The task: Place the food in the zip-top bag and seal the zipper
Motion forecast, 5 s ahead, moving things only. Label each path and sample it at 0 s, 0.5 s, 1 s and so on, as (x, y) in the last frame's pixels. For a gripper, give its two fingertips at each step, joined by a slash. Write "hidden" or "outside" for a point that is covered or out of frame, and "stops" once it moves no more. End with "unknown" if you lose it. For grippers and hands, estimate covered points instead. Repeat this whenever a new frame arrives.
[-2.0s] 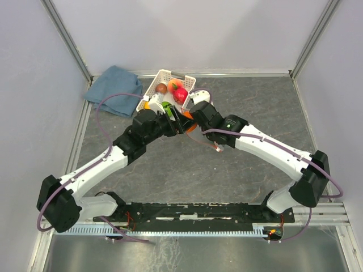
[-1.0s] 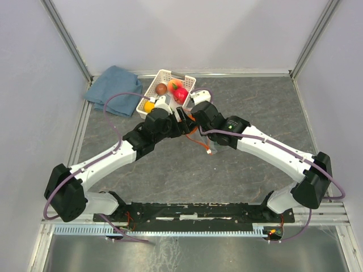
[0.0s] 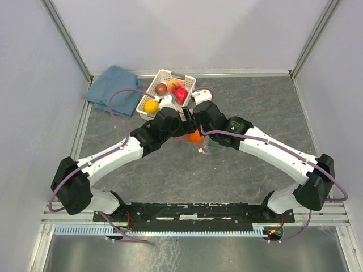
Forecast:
clear zip-top bag with orange zipper: (204, 134) (204, 132) (209, 131) (212, 131) (212, 130) (211, 131) (211, 132) (211, 133) (211, 133) (209, 133) (207, 134)
orange fruit: (195, 135) (201, 134) (207, 134) (210, 134) (209, 133) (208, 135) (208, 136) stops
small green watermelon: (165, 112) (166, 112) (166, 113) (166, 113) (166, 113) (166, 113) (167, 115) (167, 115) (164, 112) (163, 110) (172, 113)
dark green avocado: (214, 145) (214, 142) (218, 140) (220, 139) (220, 137) (219, 139) (219, 141) (219, 141) (218, 141) stops
robot's left gripper: (180, 127)/(197, 123) (175, 120)/(193, 117) (160, 113)/(178, 108) (154, 112)/(171, 107) (156, 114)/(173, 110) (157, 112)/(174, 109) (158, 115)/(174, 112) (159, 117)/(175, 115) (156, 111)/(172, 108) (154, 111)/(170, 106) (163, 110)/(178, 107)
robot's right gripper: (201, 124)/(201, 124) (206, 122)/(206, 122) (221, 117)/(221, 117) (223, 119)/(223, 119) (219, 117)/(219, 117) (224, 113)/(224, 113) (223, 116)/(223, 116) (223, 116)/(223, 116) (222, 117)/(222, 117) (219, 118)/(219, 118) (215, 118)/(215, 118)

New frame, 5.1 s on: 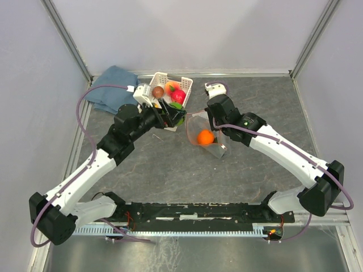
clear zip-top bag with orange zipper: (206, 134) (208, 135) (207, 135) (208, 136) (208, 137) (207, 137) (207, 137) (200, 130) (200, 131) (202, 132) (206, 133)
orange fruit: (205, 138) (204, 138) (202, 139) (204, 136) (205, 137) (205, 138) (205, 138) (189, 135) (187, 137) (191, 137) (200, 137)
small green watermelon: (176, 113) (192, 120) (195, 124) (193, 126) (202, 136) (212, 147) (212, 147) (200, 146) (197, 145) (200, 144) (208, 145)
dark green avocado: (216, 142) (216, 144) (214, 145) (218, 149) (220, 151) (221, 152) (221, 152) hidden hidden (206, 154) (215, 153)
robot's left gripper: (171, 111)/(185, 111) (191, 116)/(202, 121) (192, 121)/(204, 124) (189, 124)/(203, 124) (187, 123)/(202, 124) (180, 122)/(196, 122) (178, 131)/(188, 130) (189, 115)/(189, 115) (190, 121)/(190, 121) (188, 118)/(188, 118) (190, 122)/(191, 122)
robot's right gripper: (214, 119)/(214, 119) (211, 120)/(211, 120) (210, 120)/(210, 120) (209, 121)/(209, 121) (209, 122)/(209, 122) (209, 121)/(209, 121) (209, 121)/(209, 121) (215, 120)/(215, 120) (214, 124)/(214, 124) (222, 116)/(222, 116) (222, 118)/(222, 118)

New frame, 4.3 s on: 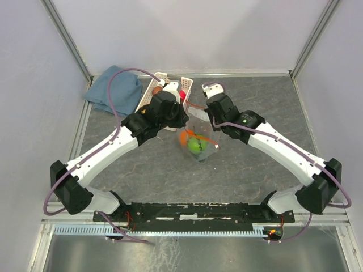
clear zip-top bag with orange zipper: (200, 131) (204, 132) (209, 133) (211, 132) stops
orange fruit: (187, 138) (196, 137) (204, 137) (211, 134) stops
small green watermelon: (197, 144) (205, 145) (212, 146) (218, 144) stops
yellow lemon: hidden hidden hidden (150, 111) (150, 111) (150, 111) (153, 112) (155, 112) (155, 109) (161, 109) (180, 116)
dark green avocado: (201, 154) (211, 154) (221, 153) (227, 149) (226, 147) stops
robot's left gripper: (188, 118)/(188, 118) (190, 120)/(190, 120) (186, 118)/(192, 119) (159, 108)/(174, 107) (146, 106)/(163, 107) (145, 104)/(161, 107) (147, 110)/(161, 113) (151, 111)/(161, 113) (151, 106)/(162, 107) (157, 105)/(169, 107) (176, 111)/(187, 119)
robot's right gripper: (217, 119)/(217, 119) (222, 116)/(222, 116) (222, 117)/(222, 117) (223, 115)/(223, 115) (223, 112)/(223, 112) (221, 113)/(221, 113) stops

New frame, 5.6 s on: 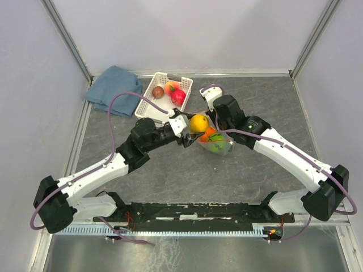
yellow lemon: (199, 124) (202, 125) (200, 130) (200, 133) stops
red pomegranate: (178, 97) (178, 97) (178, 97) (178, 97) (178, 97) (178, 97) (178, 97) (178, 97) (178, 99) (173, 104) (167, 104)
robot's left gripper: (197, 116)/(204, 131) (200, 117)/(206, 132) (194, 113)/(204, 129) (190, 114)/(202, 129) (172, 105)/(190, 115) (156, 101)/(174, 101) (161, 98)/(176, 94) (167, 99)/(180, 94) (172, 103)/(184, 97) (168, 107)/(180, 102) (160, 105)/(172, 100)

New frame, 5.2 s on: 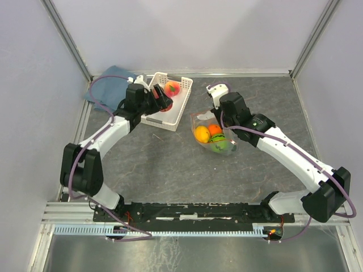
orange fruit: (214, 132) (214, 133) (214, 133) (214, 133) (217, 130) (218, 131) (217, 130) (216, 130) (208, 133) (193, 141) (196, 143)
small green watermelon: (218, 143) (219, 143) (219, 143) (218, 144) (218, 144) (218, 144) (219, 143) (220, 143) (215, 146) (207, 151) (207, 153)
red pomegranate: (165, 104) (177, 108) (193, 119) (204, 126) (206, 124) (208, 123) (207, 131) (207, 138) (209, 142) (214, 143) (217, 142)
dark green avocado: (230, 146) (230, 146) (230, 146) (230, 146) (231, 145) (231, 146) (231, 145) (232, 144) (226, 147) (215, 154) (215, 158)
robot's left gripper: (159, 107)/(172, 101) (170, 110)/(185, 111) (188, 120)/(203, 127) (198, 125)/(212, 133) (199, 123)/(214, 130) (201, 122)/(217, 127) (198, 120)/(215, 125) (184, 124)/(201, 127) (192, 137)/(192, 137) (198, 124)/(198, 124) (191, 129)/(191, 129)

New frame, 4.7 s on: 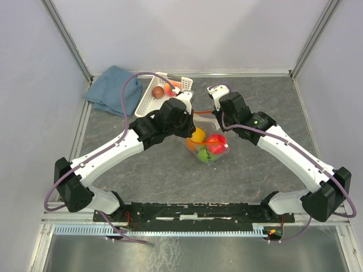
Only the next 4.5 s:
clear zip-top bag with orange zipper: (207, 138) (209, 138) (210, 138) (213, 138) (215, 137) stops
orange fruit: (193, 143) (198, 142) (203, 141) (210, 139) (217, 137) stops
small green watermelon: (206, 154) (207, 153) (207, 153) (213, 151) (219, 149) (222, 151) stops
yellow lemon: (197, 136) (199, 135) (199, 135) (203, 133) (208, 132) (209, 135) (208, 137) (207, 138) stops
red pomegranate: (216, 144) (217, 141) (217, 138) (222, 136) (227, 134) (228, 135) (227, 135) stops
dark green avocado: (213, 158) (217, 158) (220, 156) (226, 155) (233, 153) stops
robot's left gripper: (195, 129)/(195, 129) (191, 130)/(191, 130) (195, 134)/(195, 134) (199, 129)/(199, 129) (193, 130)/(194, 131) (184, 121)/(194, 123) (158, 103)/(173, 102) (153, 98)/(168, 95) (163, 88)/(177, 86) (165, 88)/(179, 87)
robot's right gripper: (223, 120)/(223, 120) (229, 119)/(229, 119) (225, 121)/(225, 121) (231, 117)/(231, 117) (233, 117)/(233, 117) (231, 119)/(231, 119) (230, 120)/(230, 120) (229, 120)/(229, 120) (227, 121)/(227, 121) (226, 122)/(226, 122)

